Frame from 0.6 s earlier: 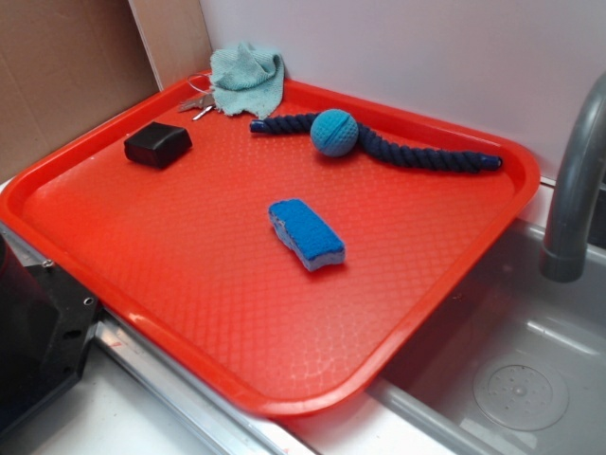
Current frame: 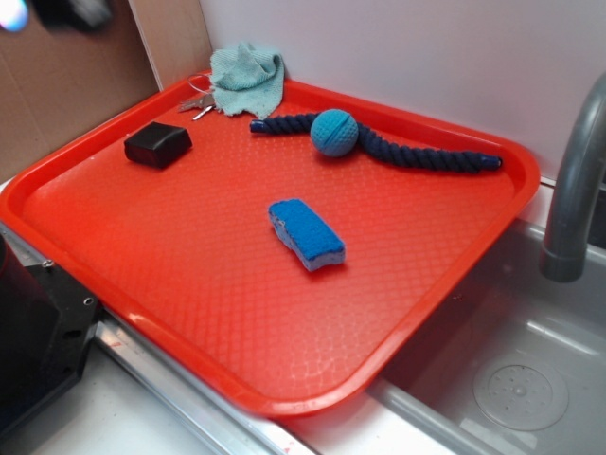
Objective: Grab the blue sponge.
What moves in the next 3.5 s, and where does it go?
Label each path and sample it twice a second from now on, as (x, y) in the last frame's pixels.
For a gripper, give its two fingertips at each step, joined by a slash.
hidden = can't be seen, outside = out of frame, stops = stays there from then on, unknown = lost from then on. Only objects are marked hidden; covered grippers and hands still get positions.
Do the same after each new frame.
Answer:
blue sponge: (307, 234) (307, 234) (307, 234) (307, 234) (307, 234) (306, 230) (305, 223) (228, 155)
robot's right gripper: outside/(83, 1) (191, 134)/(286, 119) (269, 195)/(358, 189) (259, 203)/(345, 198) (267, 207)/(353, 201) (308, 223)/(391, 221) (303, 216)/(362, 219) (215, 121)/(262, 131)

